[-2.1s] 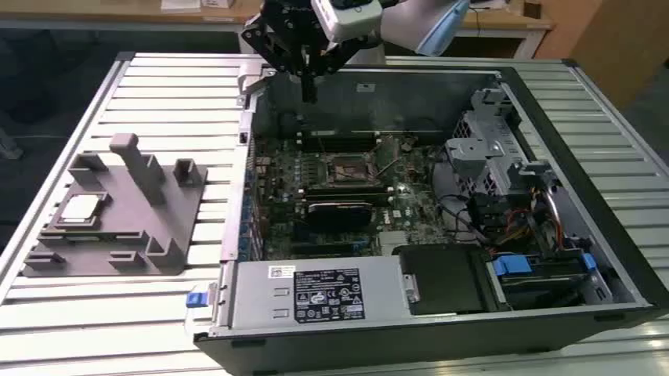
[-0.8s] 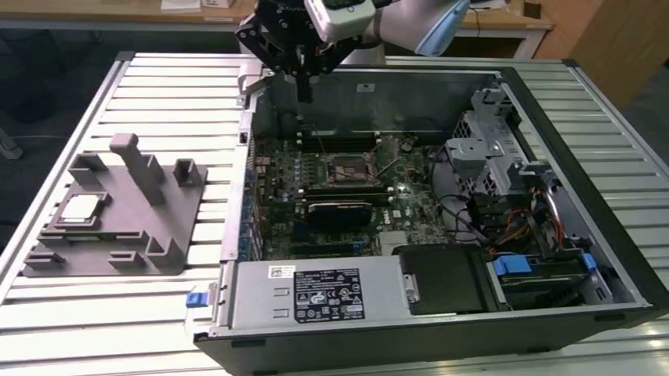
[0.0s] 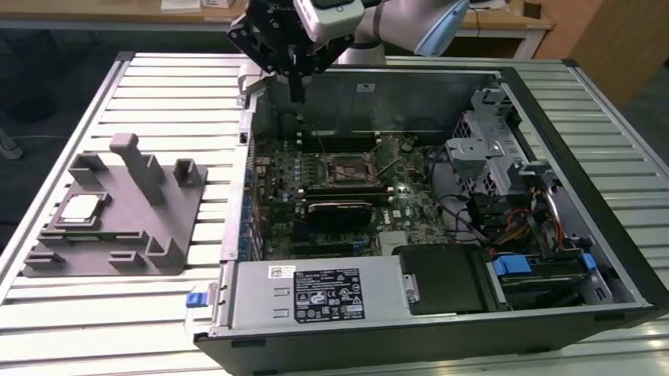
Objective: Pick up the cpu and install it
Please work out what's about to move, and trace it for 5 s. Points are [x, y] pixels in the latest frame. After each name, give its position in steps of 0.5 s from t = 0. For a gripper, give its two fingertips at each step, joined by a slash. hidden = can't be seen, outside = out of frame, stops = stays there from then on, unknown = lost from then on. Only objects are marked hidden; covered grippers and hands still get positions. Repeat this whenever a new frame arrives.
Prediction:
gripper: [297, 98]/[297, 98] [293, 98]/[293, 98] [290, 98]/[289, 98] [286, 98]/[285, 98] [282, 98]/[282, 98] [278, 99]/[278, 98] [274, 99]/[273, 99] [270, 99]/[269, 99] [266, 99]/[265, 99] [260, 99]/[260, 99] [256, 100]/[256, 99]

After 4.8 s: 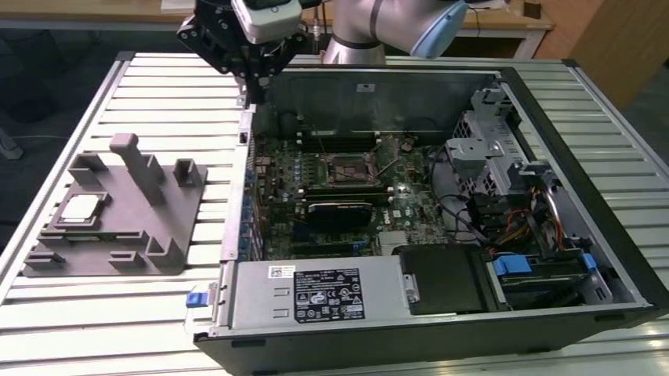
gripper: [258, 99]/[257, 99] [254, 100]/[253, 100] [250, 100]/[249, 100] [246, 100]/[246, 100] [244, 100]/[243, 100] [242, 100]/[241, 100] [239, 101]/[238, 101] [235, 101]/[235, 101] [232, 101]/[231, 101] [227, 102]/[227, 101] [222, 102]/[222, 102]

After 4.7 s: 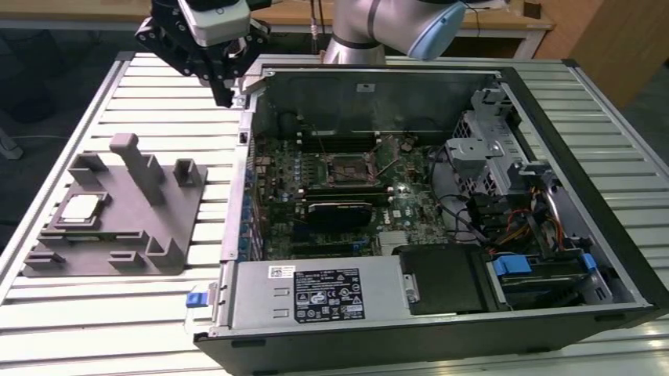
gripper: [225, 102]/[225, 102] [220, 102]/[220, 102] [215, 103]/[214, 103] [208, 104]/[207, 104] [197, 107]/[197, 107] [187, 110]/[187, 110] [175, 113]/[174, 113] [163, 115]/[162, 115] [151, 118]/[151, 118] [139, 120]/[139, 120] [130, 122]/[130, 122]

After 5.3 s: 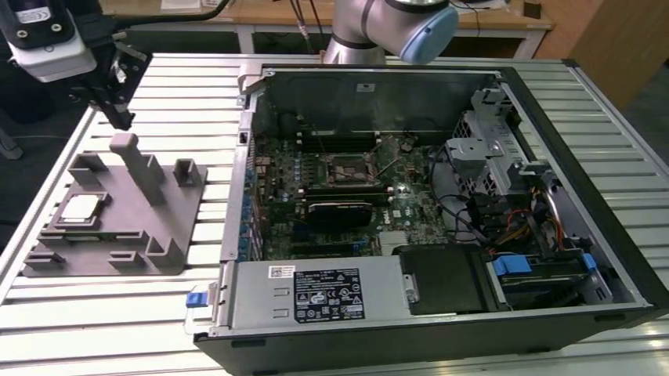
gripper: [125, 124]/[124, 124] [115, 126]/[114, 126] [105, 129]/[105, 129] [94, 133]/[93, 133] [84, 136]/[84, 136] [75, 141]/[75, 141] [71, 147]/[71, 147] [70, 152]/[69, 152] [69, 157]/[69, 157] stops

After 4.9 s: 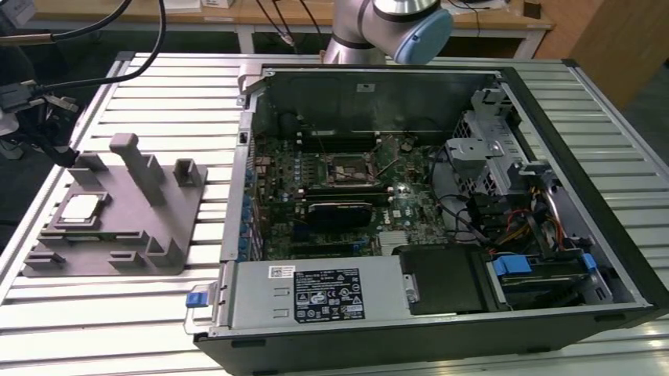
gripper: [70, 161]/[70, 161] [70, 161]/[70, 161] [70, 161]/[70, 161] [70, 163]/[69, 163] [70, 164]/[69, 164] [71, 167]/[70, 167] [72, 170]/[72, 170] [70, 173]/[69, 173] [67, 177]/[67, 177] [66, 181]/[66, 181] [67, 185]/[66, 185]

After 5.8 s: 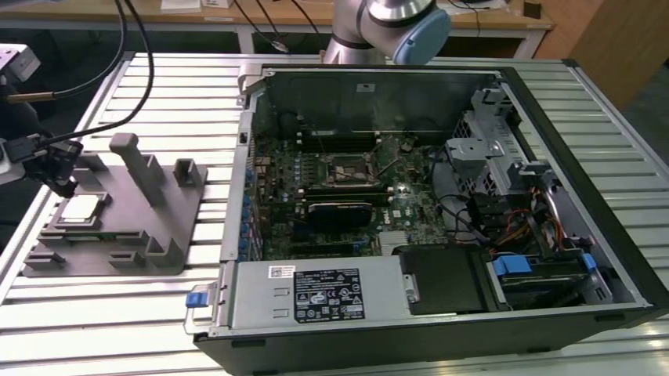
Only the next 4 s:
gripper: [70, 191]/[70, 191] [71, 195]/[71, 195] [71, 198]/[71, 198] [73, 202]/[73, 202] [76, 203]/[76, 203] stops

